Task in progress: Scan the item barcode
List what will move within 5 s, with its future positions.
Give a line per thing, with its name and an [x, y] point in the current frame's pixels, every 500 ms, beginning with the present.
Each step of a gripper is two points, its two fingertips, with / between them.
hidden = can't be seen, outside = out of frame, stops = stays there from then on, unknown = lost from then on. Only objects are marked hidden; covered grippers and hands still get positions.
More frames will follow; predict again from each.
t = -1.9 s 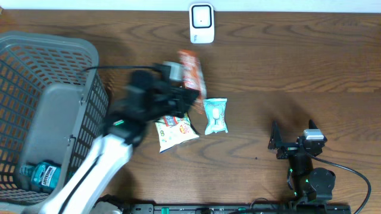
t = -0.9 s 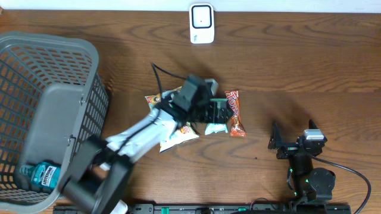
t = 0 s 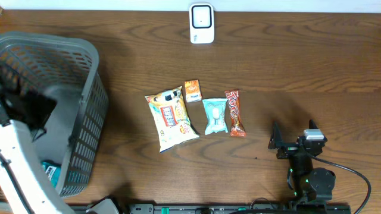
yellow snack bag: [171, 119] [171, 119] [171, 119] [171, 119] [171, 119] [171, 119] [171, 119] [171, 119] [171, 119] [165, 117] [158, 115]
light blue packet: [215, 115] [215, 115] [215, 115] [215, 115] [215, 115] [215, 115] [215, 115] [215, 115] [215, 115] [199, 117] [183, 118]
red candy bar: [235, 114] [235, 114] [235, 114] [235, 114] [235, 114] [235, 114] [235, 114] [235, 114] [235, 114] [216, 117] [198, 121]
blue Listerine bottle: [45, 175] [45, 175] hidden hidden hidden hidden [29, 76] [122, 82] [239, 89] [224, 96] [210, 103]
robot's left gripper: [26, 142]/[46, 109] [45, 186]/[52, 154] [56, 194]/[60, 163] [56, 191]/[59, 169] [54, 187]/[56, 168] [40, 169]/[41, 149] [1, 90]/[2, 72] [142, 57]/[154, 49] [233, 90]/[250, 90] [237, 98]/[251, 95] [206, 107]/[222, 104]

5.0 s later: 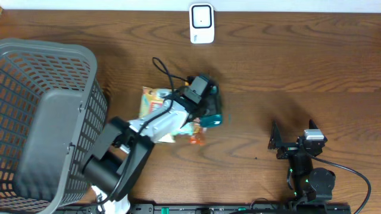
yellow snack bag: [158, 115] [143, 114] stops
light blue packet: [183, 118] [173, 117] stops
red candy bar: [198, 121] [190, 121] stops
blue Listerine bottle: [210, 103] [219, 105] [219, 115] [213, 119] stops
robot's left gripper: [206, 107]/[222, 104] [214, 106]/[231, 111] [206, 112]/[229, 120] [195, 75]/[229, 83] [118, 73]/[153, 64] [74, 88]/[107, 69] [51, 84]/[86, 65] [23, 30]/[77, 34] [54, 126]/[113, 158] [32, 178]/outside outside
robot's right gripper: [275, 121]/[308, 120] [275, 121]/[308, 120] [275, 121]/[308, 120] [275, 121]/[308, 120] [275, 121]/[308, 120] [275, 121]/[308, 120] [275, 121]/[308, 120] [276, 121]/[309, 120] [256, 129]/[276, 123] [242, 146]/[255, 134] [239, 138]/[257, 140]

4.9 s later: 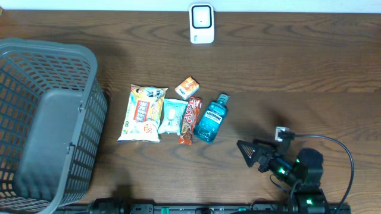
grey plastic basket: [49, 125] [49, 125] [49, 125] [49, 125] [49, 125] [49, 125] [46, 123] [41, 121] [37, 119] stops
robot's left gripper: outside [8, 187]/[53, 194] [9, 172]/[49, 166] [37, 143]/[71, 131] [53, 143]/[85, 130] [98, 128]/[136, 140] [68, 131]/[102, 121] [73, 126]/[108, 119] [48, 98]/[82, 84] [53, 108]/[96, 106] [84, 127]/[117, 124]
robot's right gripper: [239, 142]/[253, 141] [251, 127]/[282, 136] [242, 126]/[271, 134] [239, 117]/[268, 125] [213, 113]/[240, 116] [206, 109]/[233, 114] [208, 112]/[236, 116] [209, 112]/[237, 116] [209, 113]/[237, 116] [210, 114]/[238, 116] [198, 113]/[225, 115]

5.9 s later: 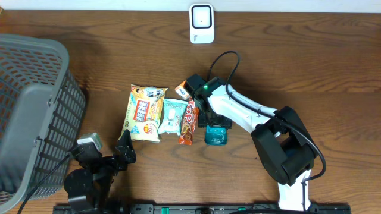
blue Listerine bottle: [216, 121] [218, 121] [219, 121] [219, 120] [217, 117] [216, 117] [218, 115] [218, 113] [218, 111] stops
robot's right gripper: [209, 125]/[226, 125] [207, 118]/[234, 117] [210, 130]/[230, 127] [214, 127]/[221, 126] [215, 126]/[222, 125] [211, 125]/[224, 122] [218, 122]/[223, 121] [218, 116]/[226, 113] [215, 112]/[226, 108] [221, 120]/[230, 117] [213, 106]/[234, 101]

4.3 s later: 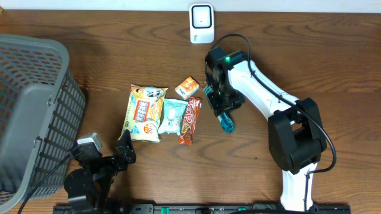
blue Listerine bottle: [218, 109] [218, 109] [218, 109] [218, 109] [218, 109] [217, 110] [214, 111] [211, 113] [210, 120] [210, 126] [209, 133]
robot's right gripper: [218, 115]/[227, 111] [218, 117]/[230, 113] [234, 99]/[266, 94] [214, 118]/[242, 112] [213, 123]/[238, 114] [215, 124]/[236, 114] [226, 123]/[231, 120] [216, 134]/[220, 129] [216, 150]/[219, 143] stops

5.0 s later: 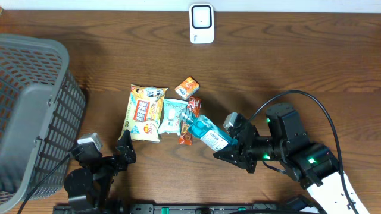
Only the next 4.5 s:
blue Listerine bottle: [209, 133] [209, 133] [208, 138] [203, 108] [198, 69] [193, 38] [197, 15] [223, 4] [311, 31] hidden
robot's right gripper: [215, 153]/[218, 145] [215, 153]/[218, 145] [215, 157]/[218, 150] [216, 128]/[221, 121] [203, 84]/[207, 77] [209, 53]/[212, 46] [214, 17]/[216, 12] [224, 8]/[227, 3] [332, 40]/[337, 35] [378, 88]/outside

